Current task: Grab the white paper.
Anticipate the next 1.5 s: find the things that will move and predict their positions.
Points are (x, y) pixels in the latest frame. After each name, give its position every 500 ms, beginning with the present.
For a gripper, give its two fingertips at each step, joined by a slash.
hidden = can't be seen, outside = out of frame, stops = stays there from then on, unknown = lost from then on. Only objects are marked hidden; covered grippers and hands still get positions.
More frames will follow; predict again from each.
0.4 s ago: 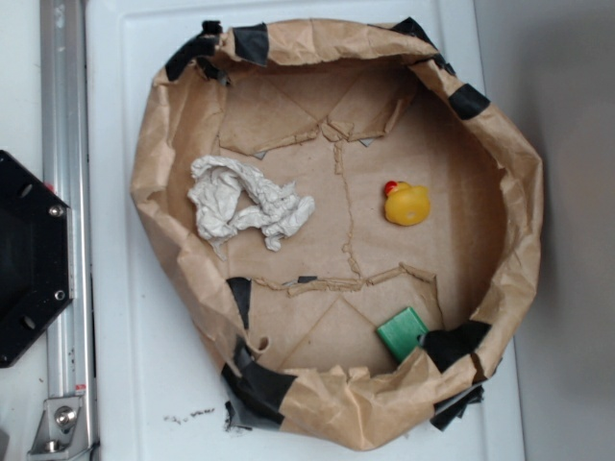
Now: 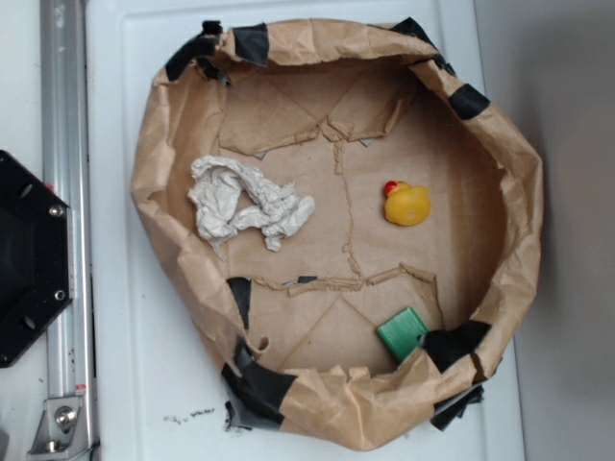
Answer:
crumpled white paper: (246, 202) (246, 202) (246, 202) (235, 194)
black robot gripper: outside (203, 112)/(180, 197) (332, 120)/(309, 197) (273, 160)/(266, 193)

